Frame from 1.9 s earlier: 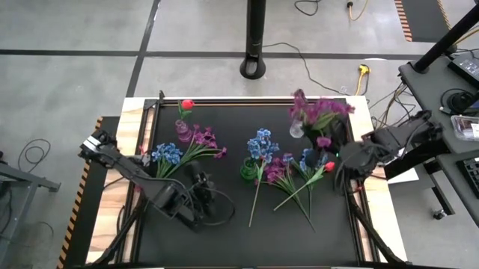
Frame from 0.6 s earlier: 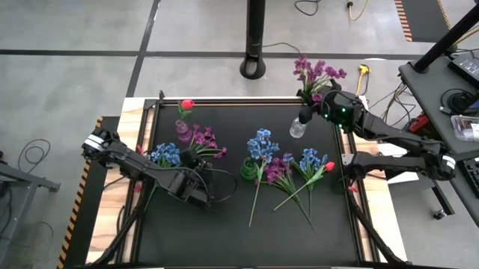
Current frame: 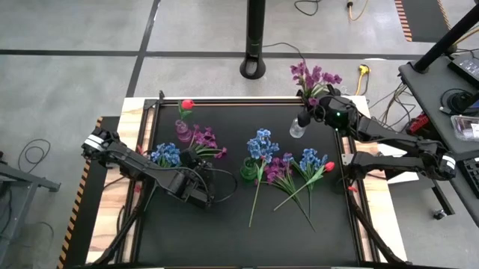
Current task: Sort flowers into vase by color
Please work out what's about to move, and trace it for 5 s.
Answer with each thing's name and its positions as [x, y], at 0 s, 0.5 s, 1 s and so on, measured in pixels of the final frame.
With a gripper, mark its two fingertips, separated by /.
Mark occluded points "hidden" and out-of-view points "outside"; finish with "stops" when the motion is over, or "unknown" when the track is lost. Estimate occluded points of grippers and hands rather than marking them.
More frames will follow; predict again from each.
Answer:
purple flower bunch: [313, 87] [304, 96] stops
blue flower bunch: [164, 162] [164, 162] [164, 162] [164, 162] [164, 162] [164, 162] [165, 163] [171, 166] [175, 167] [177, 168] [179, 170]
left gripper: [174, 159]/[186, 165] [174, 159]/[186, 165] [173, 162]/[185, 167] [171, 164]/[184, 170] [166, 168]/[178, 171] [161, 171]/[171, 173] [162, 172]/[168, 174] [169, 175]/[173, 176] [173, 177]/[176, 178] [174, 179]/[177, 180] [176, 181]/[179, 182]
right gripper: [305, 105]/[308, 102] [302, 111]/[305, 108] [303, 116]/[308, 108] [304, 122]/[311, 108] [303, 125]/[311, 112] [301, 127]/[311, 116] stops

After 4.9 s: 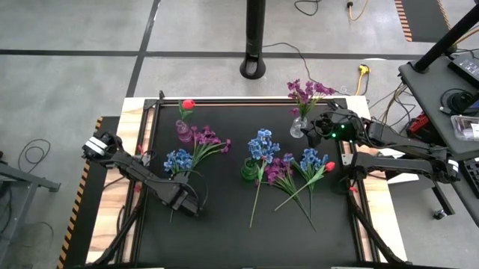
blue flower bunch: [178, 169] [184, 173] [190, 177] [212, 189] [211, 198] [210, 207] [209, 212] [210, 211] [224, 209] [243, 214] [263, 219]
purple flower bunch: [204, 150] [210, 153] stops
left gripper: [175, 181]/[178, 182] [178, 184]/[181, 185] [178, 188]/[181, 190] [189, 201]/[191, 203] [192, 208]/[194, 210] [195, 215]/[197, 218] [197, 219]/[199, 222] [197, 218]/[199, 220] [206, 216]/[207, 219] [227, 214]/[227, 217] [248, 211]/[248, 214]
right gripper: [300, 130]/[311, 119] [300, 130]/[311, 119] [301, 134]/[310, 123] [302, 146]/[305, 132] [299, 151]/[301, 136] [296, 156]/[297, 140] [294, 158]/[295, 143] [294, 159]/[294, 145] [292, 169]/[293, 155] [290, 187]/[290, 172] [288, 205]/[287, 189]

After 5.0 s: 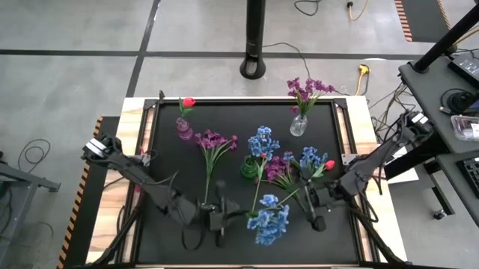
blue flower bunch: [263, 219] [263, 210] [266, 205] [269, 204] [265, 185] [261, 165] [258, 154] [254, 155] [252, 155] stops
left gripper: [248, 211]/[248, 214] [252, 204]/[252, 207] [254, 198]/[254, 201] [254, 197]/[254, 201] [238, 187]/[243, 192] [222, 178]/[232, 182] [213, 172]/[226, 176] stops
right gripper: [288, 205]/[287, 189] [275, 208]/[273, 193] [261, 207]/[260, 194] [259, 203]/[259, 200] [258, 189]/[258, 186] [257, 175]/[257, 172] [256, 167]/[256, 164] [251, 164]/[251, 161] [250, 163]/[251, 160] stops

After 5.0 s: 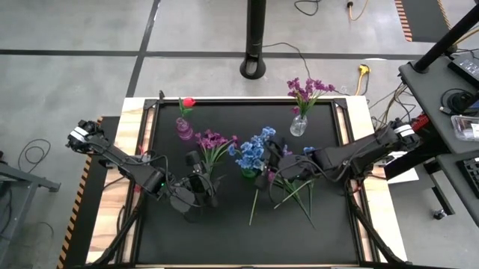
left gripper: [213, 172]/[227, 176] [208, 172]/[222, 177] [204, 173]/[217, 179] [199, 173]/[213, 180] [197, 180]/[211, 187] [196, 181]/[210, 188] [197, 179]/[211, 187] [200, 176]/[213, 185] [202, 175]/[215, 185] [207, 174]/[218, 184] [218, 170]/[228, 182]

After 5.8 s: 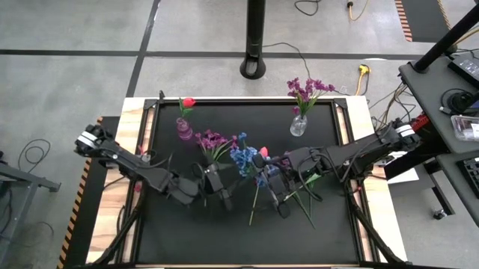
left gripper: [236, 164]/[245, 179] [242, 160]/[249, 172] [248, 155]/[253, 164] [254, 151]/[257, 157] [254, 150]/[256, 154] [242, 151]/[250, 163] [215, 165]/[232, 180] [203, 188]/[222, 200] [203, 191]/[219, 200] [204, 181]/[216, 186] [205, 173]/[213, 176]
right gripper: [253, 169]/[254, 166] [251, 167]/[252, 164] [249, 166]/[249, 162] [247, 164]/[247, 161] [252, 167]/[249, 153] [260, 166]/[256, 148] [272, 167]/[268, 149] [288, 167]/[286, 150] [297, 166]/[295, 151] [300, 167]/[297, 152] [302, 167]/[299, 153]

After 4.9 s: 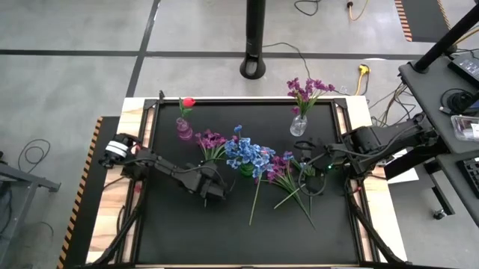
purple flower bunch: [213, 152] [213, 153] [219, 162] [219, 202] [236, 236] [279, 250] [290, 242] [293, 221] [294, 213] [296, 205] [299, 191]
left gripper: [205, 173]/[213, 176] [207, 174]/[211, 176] [205, 175]/[208, 177] [197, 209]/[198, 212] [205, 234]/[206, 237] [242, 232]/[242, 235] [260, 224]/[260, 227] [266, 208]/[266, 211] [265, 200]/[266, 203] [263, 194]/[264, 200] [251, 183]/[254, 197]
right gripper: [302, 167]/[299, 153] [302, 167]/[299, 153] [302, 167]/[299, 153] [302, 169]/[299, 154] [302, 180]/[301, 165] [302, 206]/[305, 188] [300, 225]/[300, 206] [286, 220]/[286, 203] [275, 209]/[275, 197] [274, 199]/[274, 196] [281, 191]/[281, 188]

